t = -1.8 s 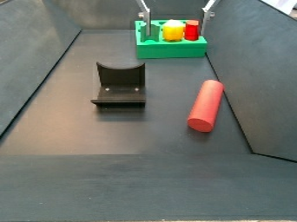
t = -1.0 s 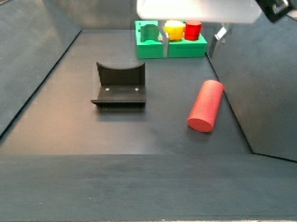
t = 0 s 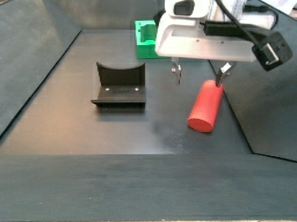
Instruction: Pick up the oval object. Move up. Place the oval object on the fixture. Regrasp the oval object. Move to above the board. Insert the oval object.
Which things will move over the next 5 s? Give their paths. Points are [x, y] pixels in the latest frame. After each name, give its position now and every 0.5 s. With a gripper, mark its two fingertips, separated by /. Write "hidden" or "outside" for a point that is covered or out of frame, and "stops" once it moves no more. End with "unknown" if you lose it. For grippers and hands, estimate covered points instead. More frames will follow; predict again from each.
red oval peg: [206, 106] [206, 106] [204, 106] [206, 106] [207, 106] [209, 103] [212, 96] [215, 90] [218, 76] [224, 58] [232, 37]
gripper: [179, 83]/[214, 86] [184, 91]/[217, 94] [188, 97]/[221, 100] [190, 96]/[222, 100] [199, 97]/[213, 99] [200, 97]/[215, 99] [201, 94]/[215, 96] [204, 82]/[220, 84] [206, 69]/[223, 70] [212, 50]/[230, 52] [218, 30]/[238, 32]

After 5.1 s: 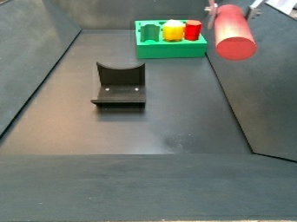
red oval peg: [233, 33] [213, 32] [190, 32] [171, 29] [153, 27] [138, 28] [127, 29] [124, 43] [123, 59] [123, 63] [122, 66]
gripper: [214, 28]/[234, 30] [194, 27]/[211, 29] [175, 27]/[192, 29] [156, 26]/[173, 28] [142, 18]/[159, 20] [129, 15]/[145, 16] [119, 13]/[135, 13] [114, 16]/[131, 16] [116, 42]/[131, 42] [111, 57]/[137, 57] [105, 39]/[138, 39]

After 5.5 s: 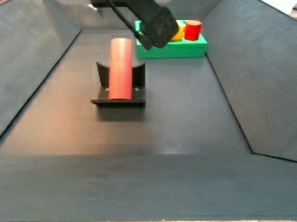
gripper: [102, 14]/[139, 14] [120, 16]/[156, 16] [142, 18]/[178, 18] [153, 40]/[184, 44] [155, 43]/[181, 50] [157, 45]/[176, 52] [160, 47]/[170, 51] [163, 49]/[166, 50] [152, 49]/[152, 50] [142, 50]/[140, 50] [134, 49]/[131, 50]

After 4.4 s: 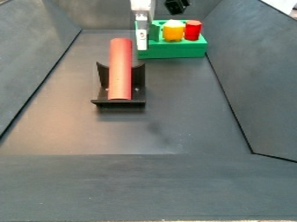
gripper: [144, 49]/[142, 50] [135, 50]/[132, 50] [129, 50]/[125, 50] [124, 50]/[118, 50] stops

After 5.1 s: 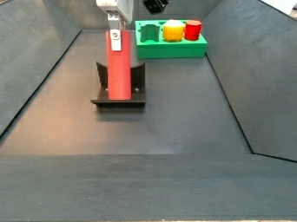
red oval peg: [119, 65] [121, 47] [123, 21] [124, 9] [134, 2] hidden hidden hidden hidden hidden hidden
gripper: [121, 50]/[118, 50] [122, 32]/[120, 30] [124, 4]/outside outside outside outside outside outside outside outside outside

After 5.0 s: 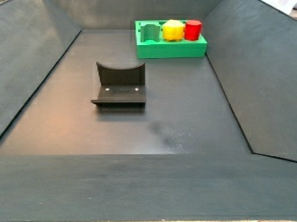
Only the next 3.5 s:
red oval peg: hidden hidden [161, 1] [162, 3] [163, 5] [165, 8] [165, 10] [164, 13]

